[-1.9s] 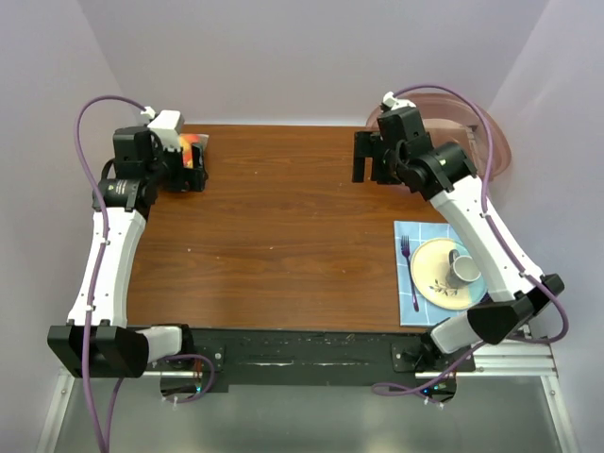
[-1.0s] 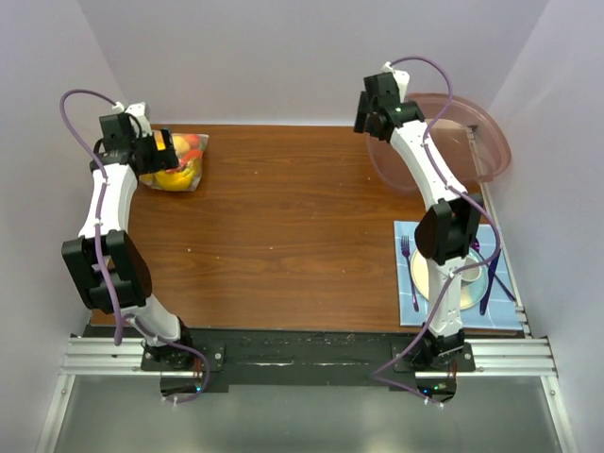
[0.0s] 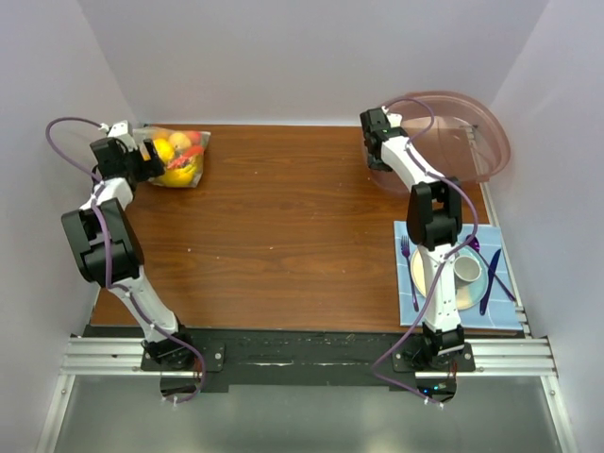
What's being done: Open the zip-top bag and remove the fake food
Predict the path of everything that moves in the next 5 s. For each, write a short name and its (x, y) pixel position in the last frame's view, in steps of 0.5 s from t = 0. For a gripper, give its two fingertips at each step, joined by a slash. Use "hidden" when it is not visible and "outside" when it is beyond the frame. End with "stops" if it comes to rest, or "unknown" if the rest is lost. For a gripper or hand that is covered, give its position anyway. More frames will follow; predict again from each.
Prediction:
polka-dot zip-top bag of fake food: (175, 157) (181, 152) (186, 159) (192, 173) (191, 179) stops
translucent pink plastic tub: (436, 142) (399, 156) (355, 189) (333, 207) (327, 211) stops
robot's left gripper: (135, 170)/(162, 164) (164, 167)/(175, 166) (189, 186)/(193, 186) (215, 211)/(218, 213) (170, 173)/(188, 183) (145, 183)/(168, 185) (123, 172)/(148, 163) (128, 180)/(149, 172) (154, 178)/(154, 178) (173, 204)/(176, 204) (123, 144)/(147, 140)
robot's right gripper: (381, 168)/(387, 169) (342, 192)/(346, 191) (304, 228)/(305, 228) (290, 256)/(292, 255) (288, 245)/(310, 238) (292, 249)/(315, 241) (289, 249)/(312, 240) (286, 248)/(309, 240) (290, 245)/(311, 238) (295, 239)/(309, 235) (266, 263)/(291, 252)

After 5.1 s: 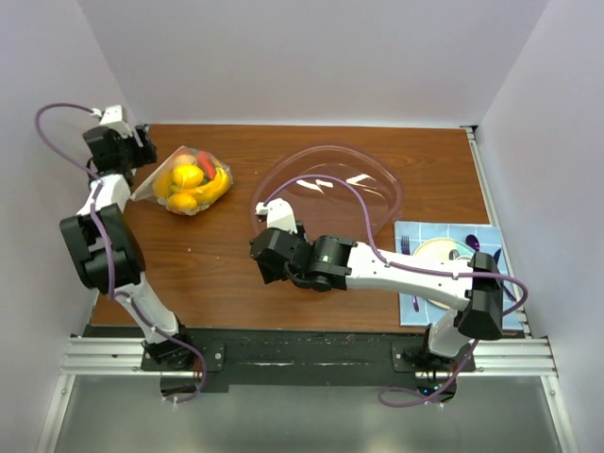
polka-dot zip-top bag of fake food: (190, 182) (188, 189) (200, 209) (205, 213) (200, 212) (198, 211) (199, 211) (200, 212) (206, 209) (189, 227) (200, 254)
red-orange fake mango: hidden (173, 162) hidden hidden (168, 226) (168, 226) (170, 227) (172, 228) (175, 223) (156, 234) (161, 244)
fake orange: (182, 202) (161, 207) (190, 234) (205, 238) (206, 237) (206, 237) (207, 236) (208, 235) hidden (191, 219) (203, 234)
robot's left gripper: (130, 152)/(153, 147) (143, 187)/(164, 186) (164, 228)/(183, 232) (150, 187)/(167, 197) (175, 173)/(191, 179) (181, 177)/(197, 182) (182, 179)/(198, 185) (184, 179)/(200, 185) (184, 181)/(204, 189) (132, 137)/(157, 148) (156, 141)/(173, 163)
robot's right gripper: (266, 264)/(291, 253) (267, 263)/(292, 253) (275, 267)/(301, 257) (233, 289)/(253, 270) (207, 281)/(216, 265) (207, 278)/(213, 263) (203, 257)/(211, 241) (209, 260)/(215, 248) (217, 246)/(218, 245) (200, 197)/(201, 196) (208, 202)/(209, 201)

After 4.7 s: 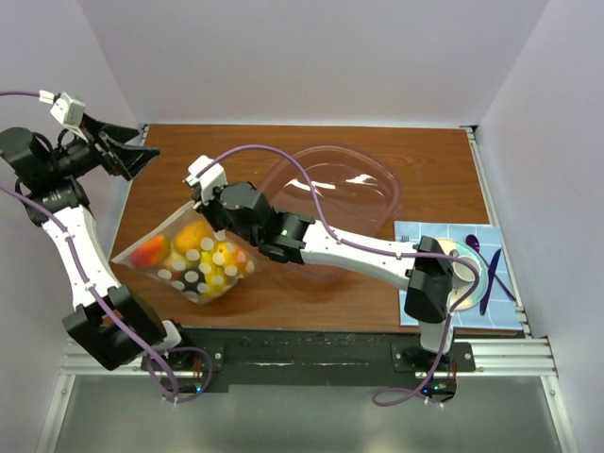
polka-dot zip-top bag of fake food: (189, 257) (210, 251) (230, 246) (233, 248) (236, 253) (237, 253) (236, 254) (235, 257) (234, 262) (233, 268) (232, 273)
red-orange fake mango: (150, 251) (170, 238) (188, 227) (191, 227) (191, 235) (191, 236) (189, 239) (184, 240) (182, 244) (182, 253) (185, 268)
fake orange: (193, 237) (211, 232) (227, 229) (233, 233) (238, 239) (239, 240) (238, 241) (236, 244) (235, 249) (234, 256) (233, 262)
robot's left gripper: (137, 131)/(157, 148) (179, 157)/(195, 186) (213, 180)/(221, 206) (244, 197)/(248, 221) (248, 225)/(249, 233) (243, 228)/(243, 233) (240, 230)/(240, 230) (240, 232)/(240, 232) (238, 240)/(238, 240) (238, 224)/(239, 259) (243, 235)/(243, 253)
robot's right gripper: (199, 200)/(200, 198) (228, 200)/(229, 199) (237, 205)/(238, 204) (245, 209)/(246, 208) (257, 220)/(258, 219) (256, 219)/(258, 218) (247, 239)/(265, 219) (265, 253)/(285, 229) (248, 239)/(255, 229) (248, 243)/(250, 241) (237, 245)/(238, 243)

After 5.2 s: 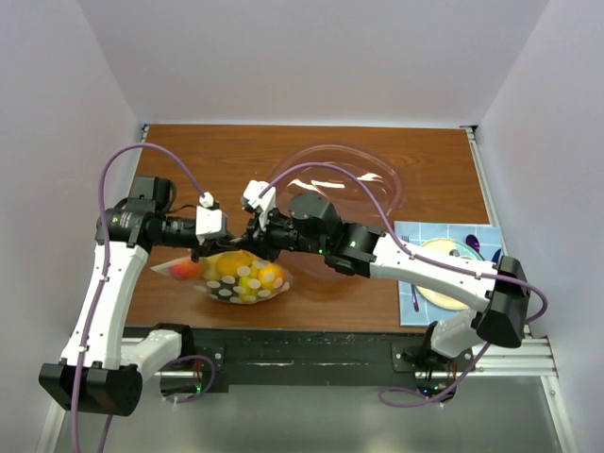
polka-dot zip-top bag of fake food: (231, 275) (233, 272) (235, 270) (244, 276) (245, 277) (245, 277) (243, 276) (243, 276) (243, 276) (245, 275) (251, 272)
red-orange fake mango: (186, 270) (187, 267) (189, 265) (199, 274) (201, 274) (200, 274) (198, 272) (198, 271) (198, 271) (201, 270) (207, 264)
fake orange: (233, 264) (233, 262) (233, 260) (241, 266) (242, 266) (240, 266) (239, 264) (239, 263) (239, 264) (242, 264) (251, 261)
robot's left gripper: (241, 244)/(241, 246) (240, 237)/(240, 237) (244, 242)/(244, 243) (246, 230)/(245, 256) (248, 229)/(247, 245) (249, 230)/(248, 248) (248, 240)/(248, 243) (249, 228)/(248, 239) (248, 231)/(247, 248) (249, 237)/(249, 242) (248, 237)/(248, 241)
robot's right gripper: (237, 244)/(238, 241) (244, 260)/(256, 230) (243, 254)/(252, 231) (248, 246)/(248, 246) (247, 247)/(247, 247) (243, 247)/(243, 247) (244, 247)/(244, 247) (245, 246)/(245, 246) (245, 246)/(245, 246) (245, 246)/(245, 246) (262, 240)/(262, 240)

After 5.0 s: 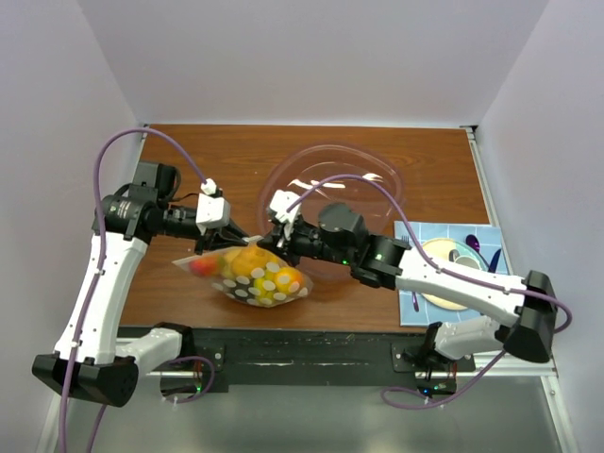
polka-dot zip-top bag of fake food: (250, 272) (269, 274) (267, 270) (255, 268) (249, 269) (250, 269) (253, 268) (254, 270) (252, 270) (243, 270) (238, 269)
red-orange fake mango: (206, 265) (230, 252) (235, 244) (236, 243) (241, 245) (240, 245) (235, 244) (241, 259) (236, 256) (233, 266) (236, 267)
fake orange: (249, 261) (274, 261) (274, 263) (265, 270) (262, 277) (264, 277) (271, 275) (270, 277) (270, 277) (258, 284) hidden
robot's left gripper: (249, 238)/(248, 241) (237, 239)/(237, 242) (212, 231)/(212, 234) (208, 218)/(209, 222) (214, 220)/(215, 224) (215, 221)/(215, 225) (216, 222)/(217, 225) (217, 226)/(217, 229) (216, 226)/(217, 230) stops
robot's right gripper: (258, 241)/(258, 241) (295, 242)/(295, 242) (305, 249)/(305, 249) (267, 286)/(280, 263) (255, 237)/(262, 225) (241, 263)/(253, 244) (233, 269)/(249, 245) (245, 247)/(246, 246) (237, 268)/(250, 249) (228, 289)/(250, 260) (229, 281)/(240, 268)

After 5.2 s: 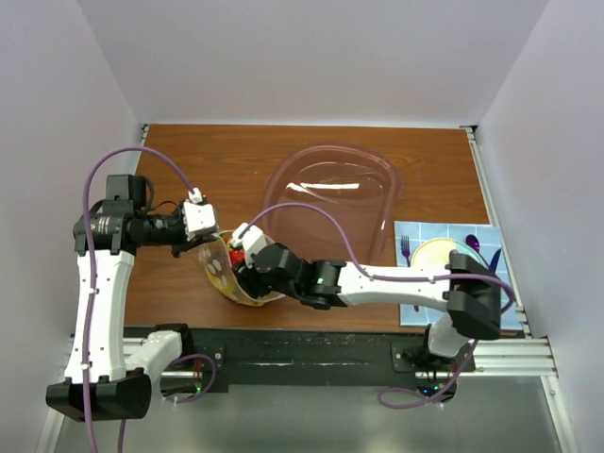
polka-dot zip-top bag of fake food: (239, 268) (232, 250) (212, 216) (200, 202) (205, 230) (201, 245) (200, 246) (201, 248) (200, 248) (198, 244) (198, 238)
red-orange fake mango: (239, 262) (281, 214) (308, 187) hidden (346, 208) (346, 235) (343, 228) (350, 210) (331, 227) (325, 230) (326, 227)
fake orange: hidden hidden (231, 215) (216, 190) (223, 216) (223, 250) (226, 292) (223, 296) hidden hidden (231, 260)
robot's left gripper: (216, 233)/(217, 236) (208, 221)/(209, 225) (166, 167)/(168, 170) (182, 231)/(183, 234) (176, 207)/(189, 240) (170, 179)/(189, 198) (161, 187)/(182, 205) (168, 204)/(185, 220) (169, 212)/(187, 228) (170, 216)/(175, 220) (173, 220)/(174, 221)
robot's right gripper: (239, 279)/(250, 267) (269, 224)/(285, 214) (302, 211)/(319, 205) (296, 229)/(327, 217) (296, 258)/(326, 245) (271, 256)/(302, 239) (241, 305)/(264, 278) (221, 311)/(243, 285) (213, 314)/(234, 288) (221, 312)/(235, 294) (258, 233)/(279, 221)

